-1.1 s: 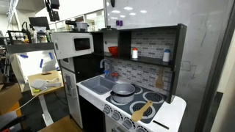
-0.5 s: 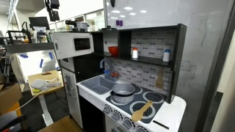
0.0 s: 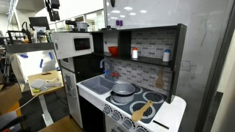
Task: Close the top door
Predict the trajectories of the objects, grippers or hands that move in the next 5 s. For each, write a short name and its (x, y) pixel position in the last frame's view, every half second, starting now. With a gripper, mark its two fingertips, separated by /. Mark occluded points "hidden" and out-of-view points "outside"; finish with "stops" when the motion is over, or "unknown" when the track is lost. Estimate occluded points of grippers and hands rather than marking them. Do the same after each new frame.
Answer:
toy microwave door: (73, 45) (73, 45) (73, 45) (73, 45) (73, 45) (73, 45) (76, 45) (79, 45) (85, 45) (90, 45) (95, 45)
gripper: (57, 21)/(53, 22) (57, 25)/(52, 26) (60, 24)/(53, 26) (58, 25)/(50, 26) (58, 30)/(48, 31) (58, 33)/(47, 34) (61, 39)/(50, 39) (69, 43)/(56, 45) (79, 42)/(66, 45) (88, 41)/(75, 46) (94, 41)/(82, 45)

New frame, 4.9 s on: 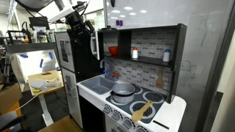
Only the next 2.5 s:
toy microwave door: (95, 45) (99, 45) (101, 44) (104, 44) stops
gripper: (93, 41)/(81, 45) (98, 38)/(87, 43) (101, 38)/(90, 43) (107, 39)/(97, 43) (110, 39)/(99, 43) (109, 39)/(99, 43)

